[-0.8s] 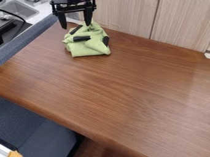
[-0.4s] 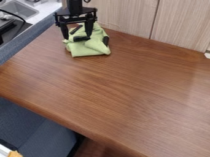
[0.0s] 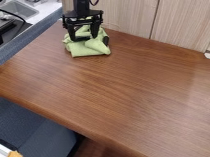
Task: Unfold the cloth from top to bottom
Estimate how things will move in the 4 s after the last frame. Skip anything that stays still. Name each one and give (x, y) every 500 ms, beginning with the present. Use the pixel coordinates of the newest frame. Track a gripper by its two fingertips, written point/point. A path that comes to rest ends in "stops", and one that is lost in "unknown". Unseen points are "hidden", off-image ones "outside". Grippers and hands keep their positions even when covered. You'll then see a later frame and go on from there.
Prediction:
green cloth: (87, 40) (87, 41) (87, 42) (86, 43) (85, 39) (83, 38) (80, 46) (78, 54) (75, 56)
black robot gripper: (73, 41)/(94, 38) (77, 41)/(93, 39) (81, 42)/(92, 41) (85, 42)/(91, 42) (83, 37)/(88, 36) (78, 35)/(84, 34) (72, 57)/(78, 56) (66, 74)/(73, 73) (60, 70)/(75, 68)

